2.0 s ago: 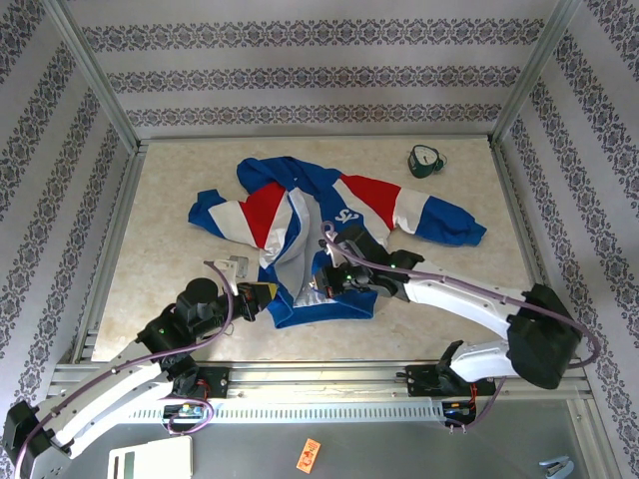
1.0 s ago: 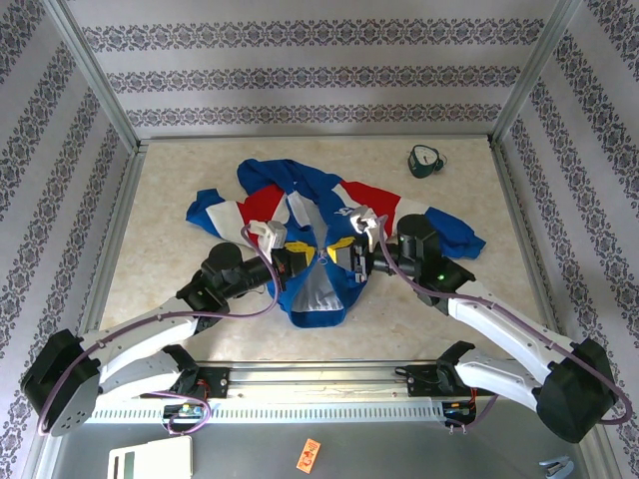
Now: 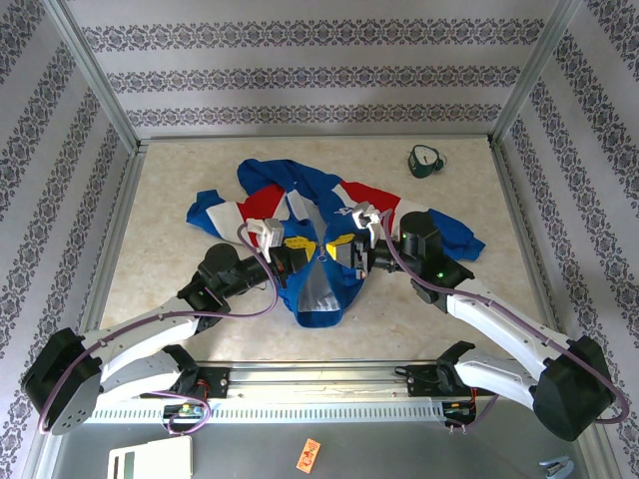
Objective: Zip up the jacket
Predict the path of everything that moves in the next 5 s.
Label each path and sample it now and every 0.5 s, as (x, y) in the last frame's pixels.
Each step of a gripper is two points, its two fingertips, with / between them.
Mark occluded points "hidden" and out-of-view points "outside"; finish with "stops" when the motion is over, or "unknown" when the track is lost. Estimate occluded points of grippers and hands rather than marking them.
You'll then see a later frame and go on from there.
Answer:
robot's left gripper: (314, 244)/(314, 244) (314, 245)/(314, 245) (314, 246)/(314, 246) (316, 247)/(316, 247) (314, 255)/(314, 255) (315, 262)/(315, 262) (319, 267)/(319, 267) (321, 270)/(321, 270) (296, 261)/(306, 267) (306, 264)/(314, 264) (314, 264)/(319, 264)

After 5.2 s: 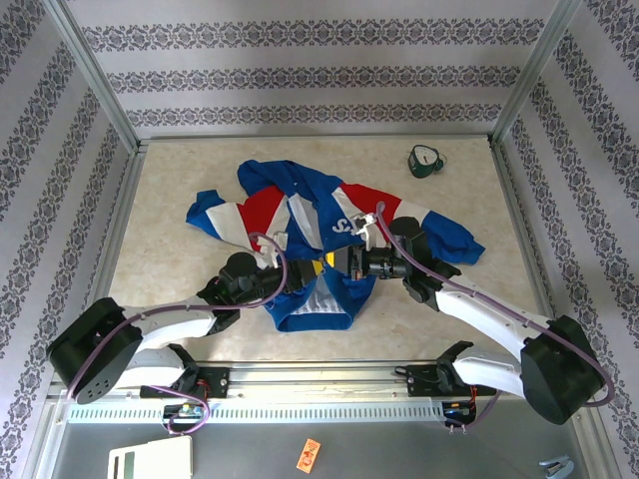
robot's left gripper: (317, 266)/(321, 266) (315, 261)/(318, 261) (318, 265)/(318, 265) (315, 270)/(315, 270) (305, 282)/(305, 282) (299, 281)/(299, 281) (304, 276)/(304, 276) (305, 276)/(305, 276) (305, 275)/(305, 275) (302, 281)/(302, 281) (299, 286)/(299, 286)
robot's right gripper: (327, 257)/(327, 257) (328, 258)/(328, 258) (328, 258)/(328, 258) (324, 259)/(324, 259) (318, 258)/(327, 255) (327, 279)/(329, 277) (311, 301)/(317, 292) (305, 288)/(311, 280) (312, 283)/(315, 279) stops

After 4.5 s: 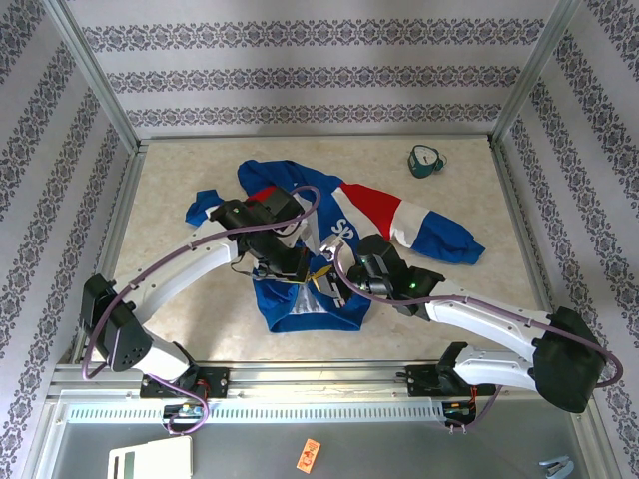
robot's left gripper: (302, 281)/(302, 281) (299, 286)/(299, 286) (280, 296)/(295, 296) (291, 292)/(300, 288) (295, 292)/(299, 289) (294, 293)/(294, 293) (292, 293)/(292, 293) (289, 299)/(289, 299) (280, 297)/(289, 293) (286, 295)/(291, 293) (288, 294)/(288, 294)
robot's right gripper: (314, 278)/(314, 278) (312, 282)/(312, 282) (307, 288)/(307, 288) (305, 293)/(305, 293) (305, 292)/(305, 292) (305, 290)/(305, 290) (303, 286)/(303, 286) (306, 277)/(306, 277) (295, 291)/(295, 291) stops

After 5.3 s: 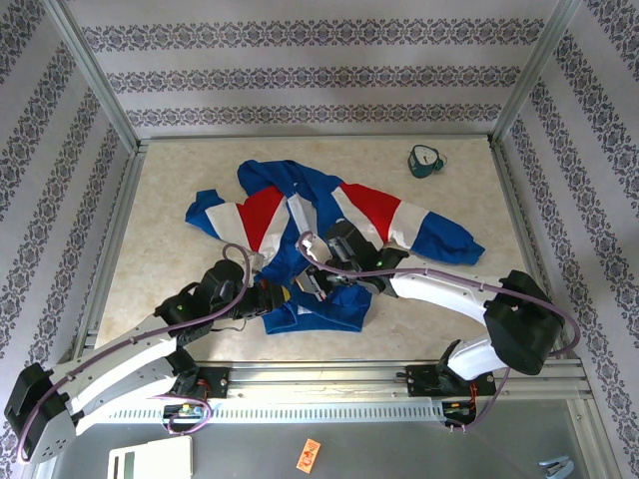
blue, red and white jacket: (323, 238) (321, 241) (316, 246) (326, 254) (339, 252) (348, 250) (349, 250) (349, 250) (348, 247) (346, 240) (348, 238)
robot's left gripper: (287, 296)/(287, 296) (282, 295)/(282, 295) (265, 293)/(265, 293) (250, 277)/(250, 277) (249, 247)/(249, 247) (256, 214)/(256, 214) (249, 249)/(249, 249) (244, 272)/(244, 272) (242, 274)/(242, 274) (240, 260)/(240, 260) (243, 263)/(243, 263)
robot's right gripper: (299, 280)/(299, 280) (304, 262)/(304, 262) (324, 231)/(324, 231) (343, 218)/(343, 218) (356, 212)/(356, 212) (370, 192)/(370, 192) (357, 207)/(357, 207) (352, 213)/(352, 213) (364, 190)/(364, 190) (376, 164)/(376, 164) (377, 171)/(377, 171)

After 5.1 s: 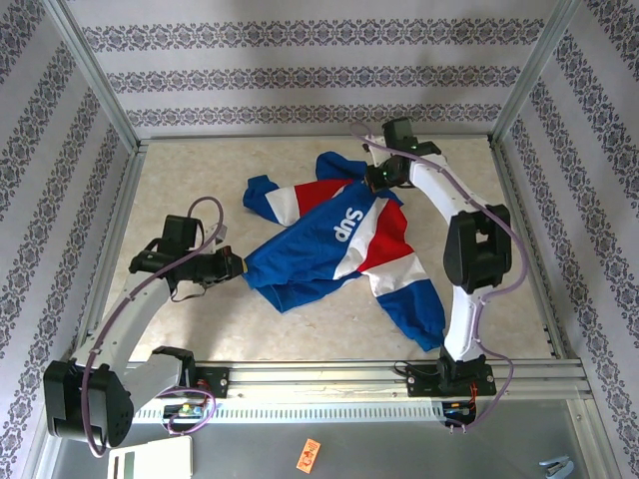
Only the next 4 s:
robot's left gripper: (244, 269)/(244, 269) (234, 272)/(243, 268) (196, 239)/(221, 233) (173, 224)/(211, 224) (179, 234)/(215, 235) (188, 231)/(222, 232) (189, 220)/(223, 221) stops
robot's right gripper: (374, 181)/(374, 181) (379, 187)/(390, 185) (401, 151)/(422, 149) (411, 183)/(447, 182) (418, 212)/(454, 214) (418, 215)/(452, 217) stops

